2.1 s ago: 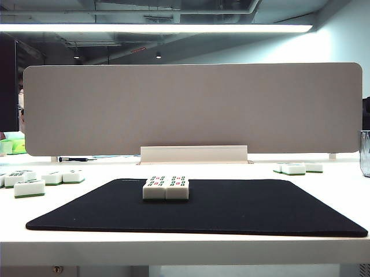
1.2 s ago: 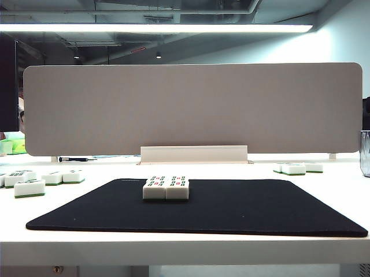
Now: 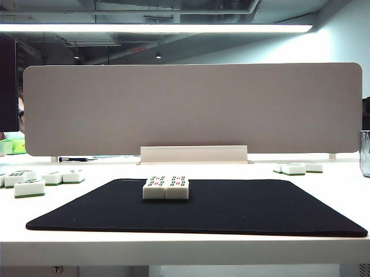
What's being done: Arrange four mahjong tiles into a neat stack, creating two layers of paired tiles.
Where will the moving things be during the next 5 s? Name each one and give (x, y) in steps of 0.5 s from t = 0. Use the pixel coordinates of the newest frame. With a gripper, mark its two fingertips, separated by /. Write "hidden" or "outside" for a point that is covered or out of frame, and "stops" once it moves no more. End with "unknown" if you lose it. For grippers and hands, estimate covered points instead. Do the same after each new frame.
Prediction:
robot's left gripper: outside outside outside outside outside outside (21, 10)/(23, 8) (109, 61)/(112, 59) (140, 89)/(143, 88) (141, 120)/(144, 119) (148, 126)/(167, 119)

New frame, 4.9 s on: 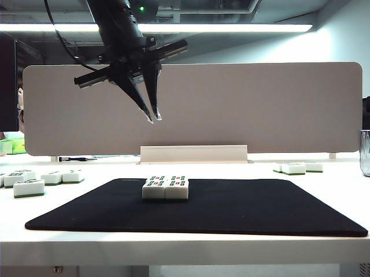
white and green mahjong tile: (154, 191) (154, 191) (154, 191) (154, 191) (154, 191) (157, 192) (160, 189) (160, 159) (154, 158) (156, 168) (157, 170)
white and green mahjong tile: (177, 191) (177, 191) (177, 191) (177, 191) (177, 191) (180, 191) (184, 187) (182, 157) (174, 157) (176, 167) (177, 169)
robot's left gripper: (153, 120)/(157, 119) (152, 159)/(199, 151) (136, 165)/(188, 164) (140, 181)/(192, 181) (140, 193)/(192, 195) (147, 193)/(184, 194) (155, 194)/(195, 191) (156, 162)/(192, 158) (149, 168)/(183, 168) (152, 171)/(186, 170) (153, 172)/(187, 171)

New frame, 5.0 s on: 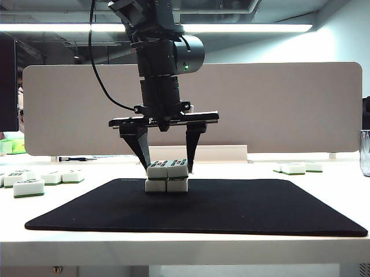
robot's left gripper: (153, 172)/(187, 171) (150, 171)/(184, 171) (150, 172)/(186, 172) (146, 171)/(190, 172) (148, 173)/(193, 172) (139, 151)/(184, 148) (169, 100)/(196, 87) (148, 75)/(148, 75) (86, 1)/(86, 1) outside outside

